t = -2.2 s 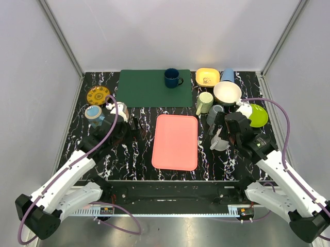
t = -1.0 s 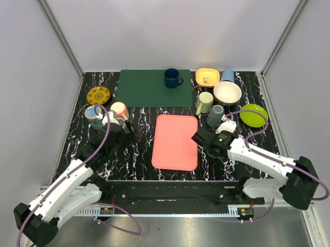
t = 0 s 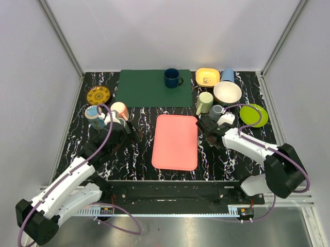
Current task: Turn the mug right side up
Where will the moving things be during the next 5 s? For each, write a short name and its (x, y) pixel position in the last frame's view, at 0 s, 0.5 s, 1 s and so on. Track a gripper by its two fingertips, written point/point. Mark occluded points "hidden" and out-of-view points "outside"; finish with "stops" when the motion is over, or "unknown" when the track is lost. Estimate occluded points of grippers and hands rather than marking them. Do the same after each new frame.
grey-blue mug: (215, 116) (215, 116) (215, 116) (215, 116) (215, 116) (215, 116) (215, 116) (215, 116) (215, 117) (212, 121) (210, 125)
white footed mug: (216, 140) (216, 140) (214, 147) (197, 177) (199, 186) stops
robot's left gripper: (125, 140)/(141, 134) (126, 140)/(141, 134) (128, 139)/(143, 133) (135, 130)/(148, 126) (138, 132)/(151, 129) (141, 137)/(155, 134) (149, 136)/(162, 135) (148, 136)/(162, 136) (148, 137)/(162, 137) (148, 137)/(162, 136) (153, 137)/(167, 135)
robot's right gripper: (214, 139)/(220, 142) (216, 139)/(217, 140) (215, 140)/(216, 141) (205, 129)/(205, 129) (207, 134)/(208, 134) (204, 130)/(215, 132) (218, 112)/(230, 117) (211, 102)/(227, 106) (212, 108)/(224, 111) (209, 113)/(221, 121) (212, 112)/(225, 119)

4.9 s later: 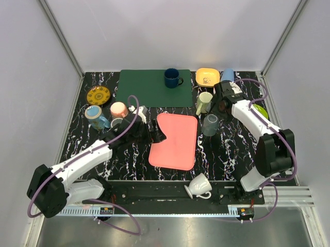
robot's left gripper: (151, 139)/(165, 137) (183, 120)/(184, 120) (195, 115)/(195, 115) (203, 127)/(203, 127) (211, 132)/(211, 132) (194, 109)/(195, 108) (201, 117)/(201, 117) (205, 122)/(205, 122) (209, 137)/(211, 137) (188, 106)/(193, 106) (201, 114)/(204, 114)
robot's right gripper: (210, 113)/(223, 121) (228, 107)/(228, 107) (223, 118)/(223, 118) (220, 120)/(220, 120) (219, 112)/(222, 114) (226, 112)/(227, 113) (220, 126)/(221, 127) (222, 123)/(226, 126) (222, 115)/(228, 119) (226, 116)/(229, 118) (220, 129)/(221, 129)

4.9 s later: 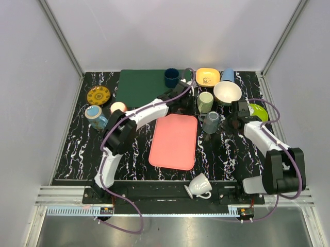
grey-blue mug: (210, 122) (212, 120) (212, 120) (212, 120) (212, 120) (215, 125) (214, 132) (214, 135) stops
robot's left gripper: (196, 114)/(199, 114) (207, 121)/(210, 121) (199, 129)/(203, 129) (182, 114)/(188, 115) (170, 124)/(176, 125) (170, 124)/(176, 125) (173, 127)/(180, 128) (173, 129)/(186, 134) (184, 123)/(190, 137) (201, 120)/(202, 134) (208, 128)/(207, 139)
robot's right gripper: (222, 129)/(222, 129) (220, 127)/(221, 128) (223, 117)/(231, 123) (209, 107)/(225, 113) (209, 112)/(225, 117) (211, 116)/(225, 118) (209, 130)/(221, 126) (209, 125)/(226, 121) (215, 103)/(234, 107) (217, 108)/(235, 113) (218, 108)/(236, 113)

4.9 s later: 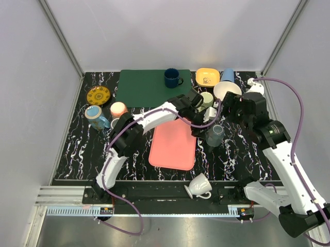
grey-blue mug: (214, 135) (216, 136) (216, 137) (218, 135) (215, 134) (208, 108) (190, 88) (186, 86) (186, 89) (189, 86) (191, 87)
robot's left gripper: (207, 127)/(206, 138) (210, 131)/(209, 138) (210, 133)/(210, 136) (211, 134)/(211, 134) (206, 136)/(207, 137) (202, 113)/(202, 114) (186, 92)/(187, 92) (182, 98)/(182, 98) (182, 101)/(182, 101) (185, 96)/(185, 96) (188, 98)/(188, 98)
robot's right gripper: (218, 108)/(236, 113) (219, 114)/(237, 119) (219, 115)/(237, 120) (220, 116)/(237, 121) (224, 109)/(242, 115) (234, 106)/(251, 113) (207, 115)/(215, 116) (190, 111)/(193, 112) (188, 111)/(191, 110) (187, 114)/(190, 111) (184, 109)/(187, 108)

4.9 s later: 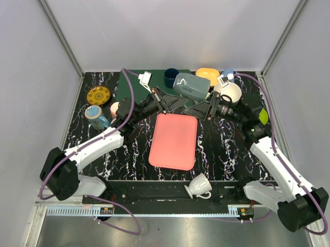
grey-blue mug: (191, 87) (189, 87) (186, 86) (187, 97) (199, 104) (189, 108) (188, 116) stops
robot's left gripper: (188, 99)/(188, 99) (188, 99)/(188, 99) (187, 101)/(187, 101) (184, 113)/(183, 113) (163, 120)/(168, 120) (140, 133)/(150, 131) (138, 136)/(148, 134) stops
robot's right gripper: (184, 110)/(187, 109) (185, 107)/(186, 106) (185, 105)/(185, 105) (187, 114)/(187, 114) (198, 120)/(199, 120) (191, 122)/(193, 122) (191, 129)/(193, 129) (186, 130)/(198, 128) (212, 97)/(221, 101) (204, 103)/(214, 108) (195, 102)/(204, 106)

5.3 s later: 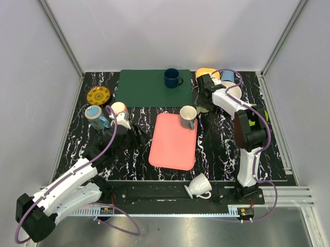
light green mug: (205, 103) (206, 103) (206, 103) (207, 102) (209, 99) (206, 92) (189, 98) (186, 102) stops
robot's left gripper: (140, 139)/(150, 137) (142, 139)/(151, 136) (143, 139)/(152, 137) (144, 139)/(152, 137) (145, 137)/(153, 136) (153, 121)/(161, 121) (179, 123)/(177, 124) (185, 115)/(183, 119) (173, 123)/(172, 128) (182, 126)/(183, 127) (189, 120)/(189, 121)
robot's right gripper: (199, 106)/(207, 109) (203, 106)/(209, 108) (203, 107)/(209, 108) (206, 108)/(206, 109) (212, 105)/(213, 105) (203, 104)/(204, 105) (190, 109)/(190, 109) (187, 117)/(187, 117) stops

